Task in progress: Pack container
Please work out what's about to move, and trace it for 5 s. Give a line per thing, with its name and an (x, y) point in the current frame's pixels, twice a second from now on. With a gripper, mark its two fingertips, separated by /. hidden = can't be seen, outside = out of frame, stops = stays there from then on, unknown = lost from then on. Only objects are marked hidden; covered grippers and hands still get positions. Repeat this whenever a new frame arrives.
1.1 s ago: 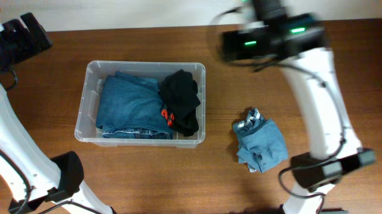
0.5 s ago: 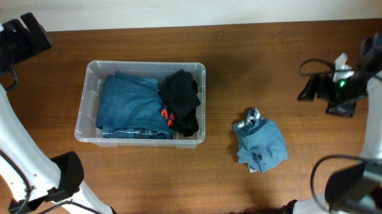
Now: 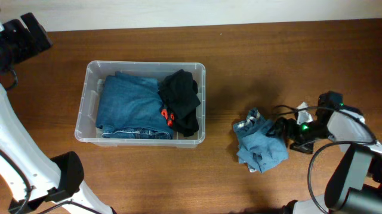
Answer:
light blue folded denim garment: (261, 141) (258, 143) (221, 116) (161, 70) (162, 99) stops
robot's right gripper: (267, 135)/(288, 146) (259, 143)/(265, 148) (262, 77)/(262, 77) (164, 70)/(164, 70) (161, 99)/(176, 97) (167, 60)/(172, 58) (159, 102)/(164, 99) (194, 49)/(228, 35) (290, 29)/(332, 29) (354, 50)/outside (296, 119)/(331, 126)

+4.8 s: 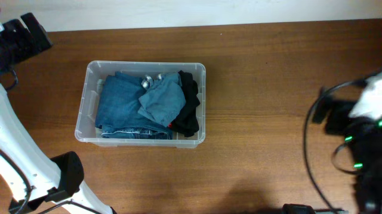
robot's left gripper: (5, 48)/(43, 29) (5, 48)/(43, 29) (5, 48)/(43, 29) (5, 48)/(43, 29) (4, 48)/(43, 29) (8, 61)/(56, 53) (76, 123)/(114, 123) (96, 138)/(129, 140) stops
robot's right gripper: (317, 93)/(361, 99) (283, 135)/(313, 142) (279, 139)/(308, 145) stops

